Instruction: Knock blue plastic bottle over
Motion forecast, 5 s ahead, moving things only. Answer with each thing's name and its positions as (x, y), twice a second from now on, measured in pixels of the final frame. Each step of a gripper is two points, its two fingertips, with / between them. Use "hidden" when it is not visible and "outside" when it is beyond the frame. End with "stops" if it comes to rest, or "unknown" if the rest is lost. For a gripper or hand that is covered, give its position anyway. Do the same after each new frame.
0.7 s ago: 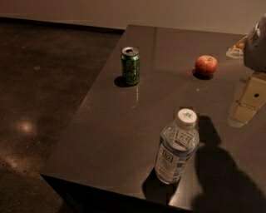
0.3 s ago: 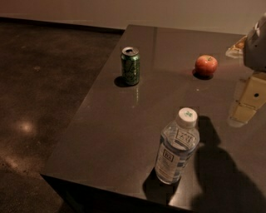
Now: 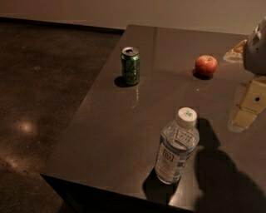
clear plastic bottle with white cap: (176, 148) (176, 148) (176, 148) (176, 148) (176, 148) (176, 148) (176, 147) (177, 141) (182, 124) (190, 110) (194, 106)
robot gripper: (225, 58)/(235, 129) (222, 73)/(237, 148) (218, 85)/(233, 167) (203, 91)/(216, 180) (189, 98)/(199, 186) (174, 105)/(183, 189) (164, 116)/(171, 179) (161, 120)/(166, 162) (167, 107)/(170, 141) (177, 98)/(176, 124) (185, 95)/(183, 119)

